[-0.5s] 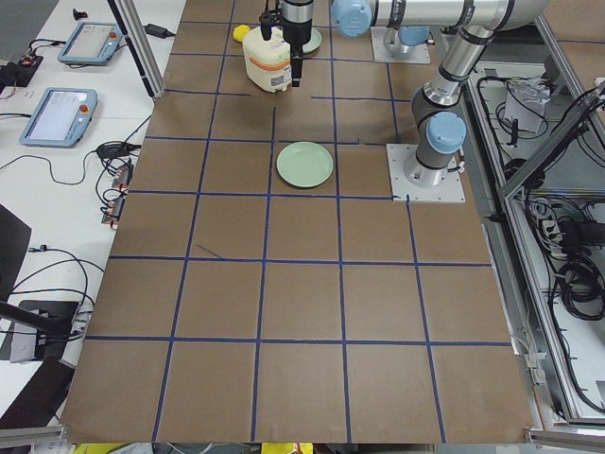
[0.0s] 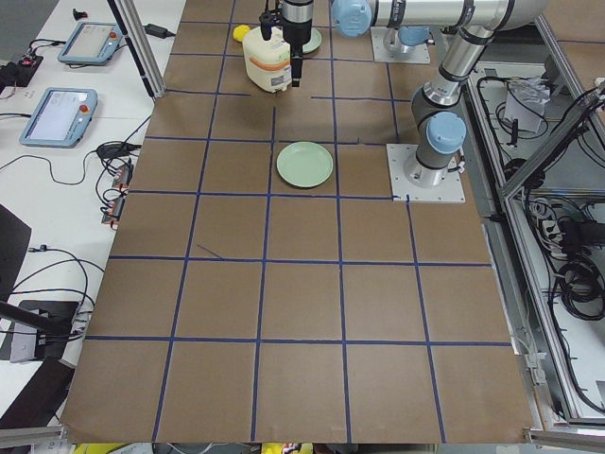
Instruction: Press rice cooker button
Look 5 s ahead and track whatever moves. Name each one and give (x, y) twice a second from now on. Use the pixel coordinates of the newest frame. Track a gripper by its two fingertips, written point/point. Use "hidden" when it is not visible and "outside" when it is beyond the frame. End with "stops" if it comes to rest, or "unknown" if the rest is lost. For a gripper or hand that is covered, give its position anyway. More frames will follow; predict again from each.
left gripper: outside outside outside outside (265, 14)/(266, 12) (263, 18)/(263, 16) (260, 22)/(261, 20) (258, 26)/(259, 24) (256, 27)/(257, 25) stops

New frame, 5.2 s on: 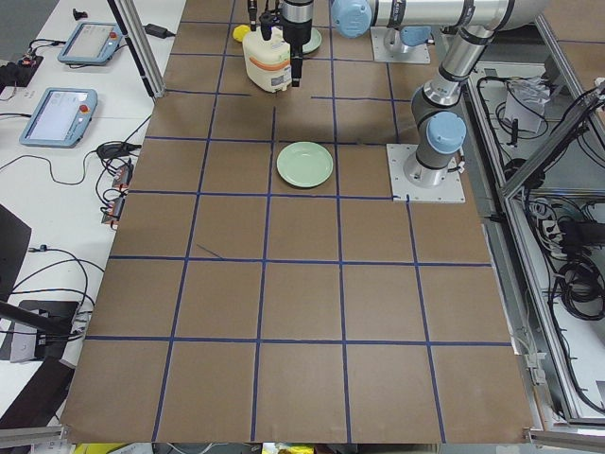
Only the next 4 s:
white rice cooker lid: (268, 43) (268, 42) (268, 40) (268, 35) (274, 33) stops
left gripper: (253, 31)/(254, 29) (253, 28)/(254, 26) (254, 24)/(254, 22) (255, 12)/(256, 11) outside outside outside outside outside

